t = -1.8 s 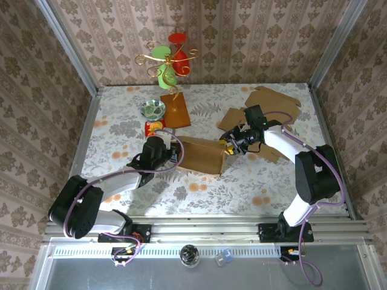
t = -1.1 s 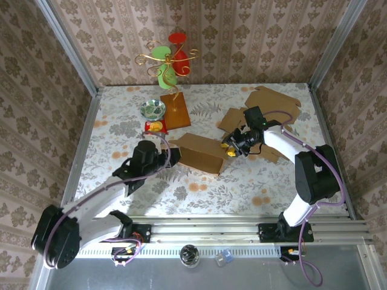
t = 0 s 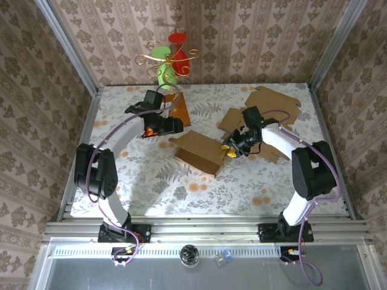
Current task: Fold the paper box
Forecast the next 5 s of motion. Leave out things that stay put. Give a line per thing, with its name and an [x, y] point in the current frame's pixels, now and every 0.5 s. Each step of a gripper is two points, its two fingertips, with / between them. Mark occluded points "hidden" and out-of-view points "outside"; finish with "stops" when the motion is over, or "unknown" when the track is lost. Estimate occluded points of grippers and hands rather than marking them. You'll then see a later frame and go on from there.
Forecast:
brown cardboard box: [201, 153] [203, 154] [204, 156] [206, 158] [207, 158] [207, 158] [206, 157] [202, 157] [199, 154] [199, 153] [202, 156]
robot's left gripper: [172, 131]/[182, 130] [172, 147]/[181, 147] [175, 161]/[184, 161] [170, 157]/[179, 155] [176, 159]/[184, 157] [182, 160]/[186, 158] [182, 159]/[183, 159] [179, 158]/[180, 157] [178, 156]/[180, 155] [176, 147]/[182, 148] [179, 149]/[186, 162]
robot's right gripper: [223, 148]/[227, 153] [223, 150]/[230, 156] [224, 154]/[235, 160] [224, 154]/[231, 157] [224, 157]/[230, 159] [224, 154]/[234, 158] [222, 149]/[233, 155] [214, 149]/[222, 156] [210, 146]/[215, 152] [210, 144]/[214, 151] [217, 146]/[220, 155]

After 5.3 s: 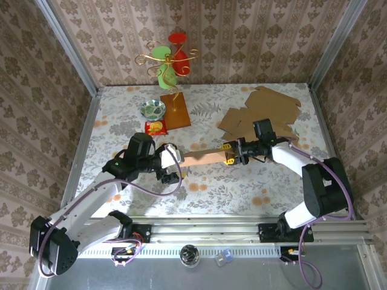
brown cardboard box: [204, 158] [213, 162] [217, 164] [218, 161] [218, 162] [218, 162] [217, 162] [216, 163] [215, 164] [213, 165] [211, 166]
robot's left gripper: [180, 153]/[185, 173] [187, 159]/[188, 178] [194, 158]/[195, 172] [196, 157]/[198, 169] [196, 160]/[198, 170] [196, 161]/[198, 170] [196, 161]/[198, 170] [196, 161]/[198, 170] [195, 160]/[197, 168] [190, 163]/[191, 171] [189, 164]/[190, 172]
robot's right gripper: [221, 150]/[223, 159] [225, 158]/[227, 168] [226, 162]/[228, 172] [240, 147]/[242, 163] [250, 153]/[253, 164] [238, 156]/[243, 166] [237, 151]/[241, 161] [238, 156]/[240, 160] [240, 145]/[245, 150] [242, 144]/[250, 144] [236, 151]/[243, 149]

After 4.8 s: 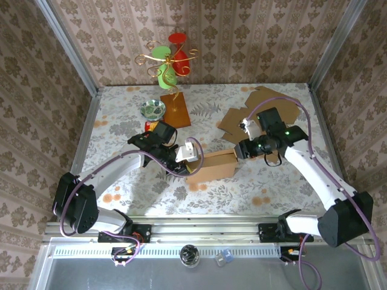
robot's left gripper: [189, 164]/[190, 172] [189, 164]/[190, 172] [189, 164]/[190, 172] [189, 163]/[190, 171] [190, 162]/[191, 169] [190, 162]/[191, 169] [187, 157]/[190, 168] [179, 151]/[186, 162] [175, 149]/[182, 156] [179, 157]/[185, 162] [182, 158]/[184, 160]
robot's right gripper: [236, 152]/[244, 149] [237, 151]/[240, 150] [238, 151]/[240, 150] [238, 150]/[238, 150] [239, 151]/[239, 151] stops

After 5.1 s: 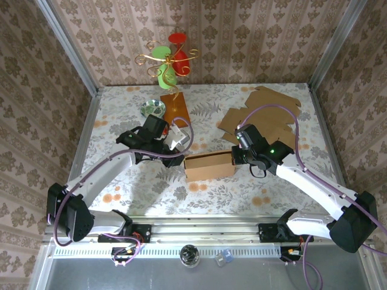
robot's left gripper: [182, 158]/[184, 159] [185, 160]/[185, 160] [185, 160]/[186, 160] [186, 159]/[186, 159] [185, 160]/[186, 160] [186, 163]/[186, 163] [186, 163]/[186, 163] [186, 164]/[186, 164] [187, 166]/[187, 166] [182, 170]/[188, 171] [176, 167]/[184, 165]
robot's right gripper: [236, 153]/[237, 153] [237, 152]/[237, 152] [236, 152]/[237, 152] [236, 152]/[237, 152] [236, 153]/[237, 153] [236, 154]/[237, 154] [236, 155]/[237, 154] [238, 152]/[248, 163] [236, 152]/[238, 168] stops

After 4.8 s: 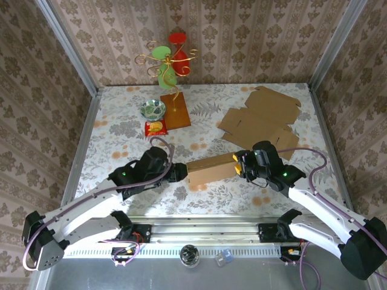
brown cardboard box: [212, 169] [212, 169] [212, 169] [213, 169] [215, 169] [218, 173] [215, 171] [205, 161] [203, 162] [202, 164] [200, 164]
robot's left gripper: [178, 170]/[186, 170] [180, 166]/[188, 162] [184, 170]/[189, 166] [186, 171]/[190, 169] [188, 171]/[191, 171] [190, 172]/[192, 172] [190, 170]/[193, 170] [174, 174]/[181, 174] [168, 175]/[175, 174] [177, 154]/[185, 156] [170, 155]/[178, 157]
robot's right gripper: [234, 157]/[236, 166] [234, 158]/[236, 165] [235, 159]/[236, 165] [235, 161]/[236, 166] [236, 161]/[238, 169] [238, 159]/[242, 180] [233, 165]/[236, 180] [221, 155]/[224, 165] [220, 161]/[230, 173] [221, 156]/[232, 160] [214, 164]/[224, 166]

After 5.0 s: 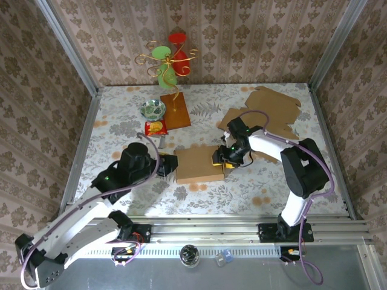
brown cardboard box: [200, 164] [175, 164] [151, 163] [140, 164] stops
flat cardboard box blank: [262, 123] [262, 123] [262, 123] [262, 123] [262, 123] [259, 126] [256, 130] [250, 137] [246, 142] stops
robot's left gripper: [169, 155]/[177, 157] [141, 168]/[150, 168] [136, 169]/[146, 169] [138, 167]/[156, 170] [154, 160]/[172, 162] [187, 148]/[200, 146] [199, 143]/[209, 137] [200, 145]/[208, 137] [202, 154]/[207, 145] [203, 154]/[207, 146] [207, 149]/[208, 146]
robot's right gripper: [214, 164]/[223, 166] [190, 164]/[198, 166] [167, 163]/[174, 164] [154, 164]/[162, 166] [171, 149]/[180, 152] [240, 127]/[246, 135] [238, 129]/[244, 136] [224, 147]/[231, 153] [224, 140]/[231, 148] [231, 140]/[237, 149] [233, 143]/[239, 152]

